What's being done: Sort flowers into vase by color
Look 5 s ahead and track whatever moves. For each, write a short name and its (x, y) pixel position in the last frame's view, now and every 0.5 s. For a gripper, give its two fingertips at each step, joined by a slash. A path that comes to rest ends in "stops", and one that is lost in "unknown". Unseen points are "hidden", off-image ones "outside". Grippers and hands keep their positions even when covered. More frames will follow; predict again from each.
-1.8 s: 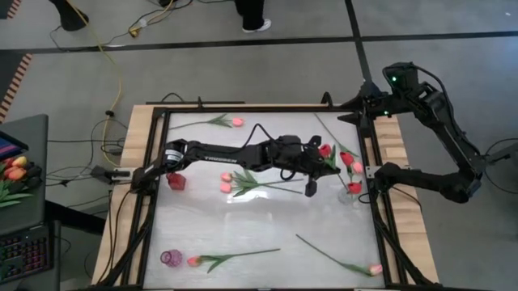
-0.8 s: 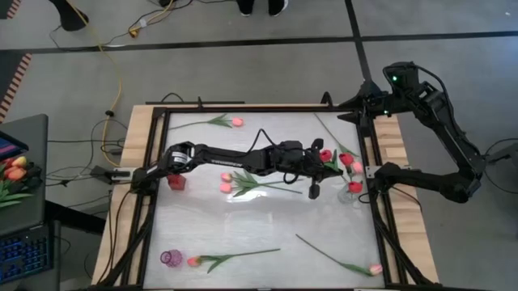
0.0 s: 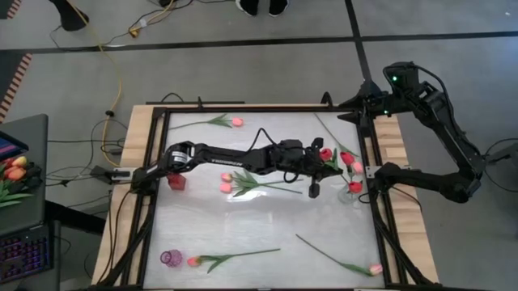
red tulip: (333, 167) (336, 169) (341, 175) (341, 173) (341, 171) (343, 174) (342, 176) stops
red tulip: (349, 171) (350, 167) (375, 168) stops
robot's left gripper: (343, 173)/(343, 173) (346, 175)/(346, 175) (348, 182)/(348, 182) (347, 177)/(347, 178) (347, 177)/(347, 178) (345, 175)/(345, 183) (339, 169)/(339, 180) (329, 154)/(329, 164) (312, 136)/(313, 146) (288, 121)/(289, 132) (277, 120)/(277, 131)
robot's right gripper: (336, 117)/(338, 106) (336, 117)/(338, 106) (336, 117)/(339, 107) (337, 117)/(339, 107) (337, 117)/(339, 107) (337, 117)/(339, 107) (336, 116)/(338, 105) (337, 113)/(340, 103) (337, 113)/(340, 103) (335, 109)/(339, 98) (322, 126)/(321, 113)

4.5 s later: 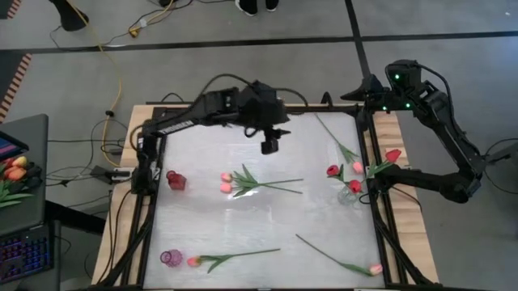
red tulip: (339, 177) (339, 177) (339, 177) (339, 177) (340, 175) (341, 171) (342, 167) (346, 163) stops
robot's left gripper: (288, 121)/(289, 132) (277, 120)/(277, 131) (265, 126)/(267, 136) (250, 135)/(251, 145) (251, 140)/(252, 150) (252, 145)/(252, 155) (252, 143)/(252, 153) (250, 142)/(250, 152) (243, 141)/(243, 151) (222, 145)/(223, 154) (230, 147)/(231, 157)
robot's right gripper: (335, 109)/(339, 98) (322, 126)/(321, 113) (313, 145)/(311, 130) (313, 167)/(310, 153) (314, 184)/(309, 170) (312, 179)/(311, 164) (328, 156)/(330, 142) (334, 146)/(337, 133) (346, 136)/(350, 122) (332, 129)/(332, 115) (285, 139)/(285, 127)

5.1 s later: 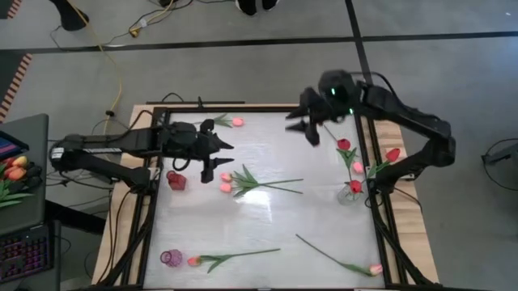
red tulip: (347, 160) (347, 160) (347, 160) (347, 160) (347, 160) (347, 160) (347, 160) (344, 165) (339, 172) (338, 178) (338, 179)
pink tulip: (343, 150) (343, 150) (343, 150) (343, 150) (343, 150) (343, 150) (326, 136) (300, 126) (279, 124) (271, 130) (265, 131)
robot's left gripper: (233, 147)/(234, 158) (234, 148)/(235, 157) (235, 150)/(234, 160) (236, 148)/(235, 158) (236, 148)/(235, 157) (235, 151)/(234, 160) (234, 153)/(233, 161) (234, 150)/(235, 157) (229, 142)/(230, 142) (248, 147)/(249, 145) (254, 149)/(254, 147)
robot's right gripper: (285, 128)/(286, 118) (298, 120)/(302, 115) (316, 140)/(322, 136) (332, 143)/(341, 139) (337, 147)/(346, 142) (337, 152)/(344, 147) (326, 142)/(327, 141) (292, 114)/(293, 113) (281, 124)/(281, 123) (265, 134)/(264, 133) (263, 131)/(263, 130)

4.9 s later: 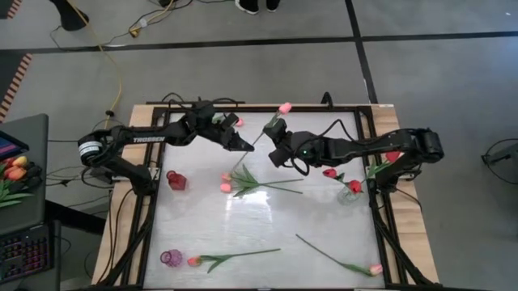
pink tulip: (265, 131) (264, 132) (264, 132) (255, 112) (233, 107) (201, 112) (177, 121) (179, 126) (174, 121) (175, 123) (176, 125)
robot's left gripper: (254, 149)/(254, 148) (254, 148)/(254, 148) (254, 148)/(254, 148) (253, 137)/(253, 137) (213, 118)/(213, 118) (181, 124)/(181, 124) (182, 143)/(182, 143) (182, 144)/(182, 144) (174, 144)/(174, 144) (175, 142)/(175, 142) (175, 147)/(175, 147)
robot's right gripper: (263, 131)/(263, 130) (262, 132)/(262, 131) (262, 133)/(261, 132) (260, 145)/(257, 137) (267, 160)/(266, 145) (263, 164)/(262, 149) (261, 162)/(261, 147) (261, 162)/(261, 147) (259, 165)/(259, 150) (239, 168)/(239, 153) (230, 163)/(231, 148)

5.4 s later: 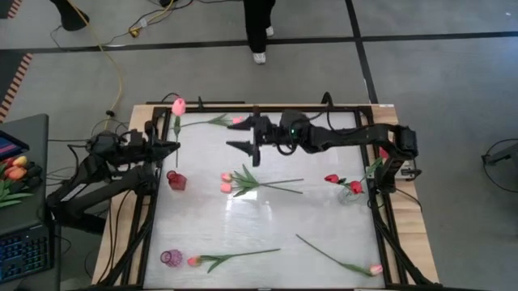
red tulip: (372, 168) (367, 166) (364, 166) (365, 166) (366, 164) (367, 164) (365, 162) (362, 160) (366, 165) stops
pink tulip: (177, 126) (196, 124) (206, 123) (207, 124) (208, 124) (210, 126) (211, 127) (213, 129) (214, 133) stops
robot's left gripper: (180, 145)/(180, 145) (200, 141)/(200, 141) (204, 140)/(204, 140) (204, 142)/(204, 142) (204, 141)/(204, 141) (205, 143)/(205, 143) (205, 145)/(205, 145) (205, 145)/(205, 145) (206, 147)/(206, 147) stops
robot's right gripper: (226, 142)/(227, 128) (210, 141)/(209, 126) (208, 140)/(207, 125) (210, 139)/(209, 124) (231, 126)/(230, 109) (244, 78)/(246, 69) (237, 87)/(237, 81) (238, 87)/(237, 83) (256, 67)/(248, 60) (250, 44)/(248, 38) (222, 92)/(220, 85)

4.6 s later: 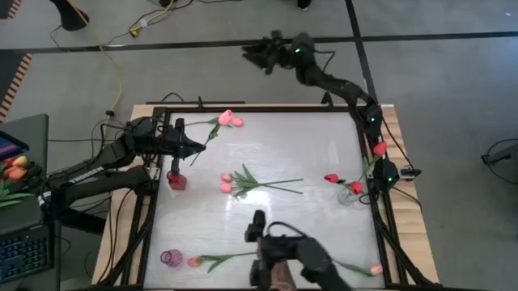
pink tulip: (215, 132) (215, 135) (210, 130) (209, 125) (211, 124) (209, 126) (205, 134) (203, 137) (200, 143) (197, 148) (195, 150)
robot's left gripper: (206, 148)/(206, 148) (206, 152)/(206, 152) (197, 147)/(197, 147) (204, 143)/(204, 143) (204, 141)/(204, 141) (195, 134)/(197, 139) (173, 122)/(179, 129) (180, 124)/(186, 132) (177, 121)/(183, 128) (172, 119)/(180, 126) (175, 123)/(182, 130)
robot's right gripper: (243, 54)/(241, 48) (219, 100)/(216, 93) (216, 135)/(208, 125) (204, 145)/(197, 133) (201, 141)/(200, 139) (201, 140)/(201, 140) (192, 150)/(192, 149) (189, 150)/(189, 150) (187, 155)/(187, 154) (185, 160)/(185, 160) (184, 161)/(184, 160)

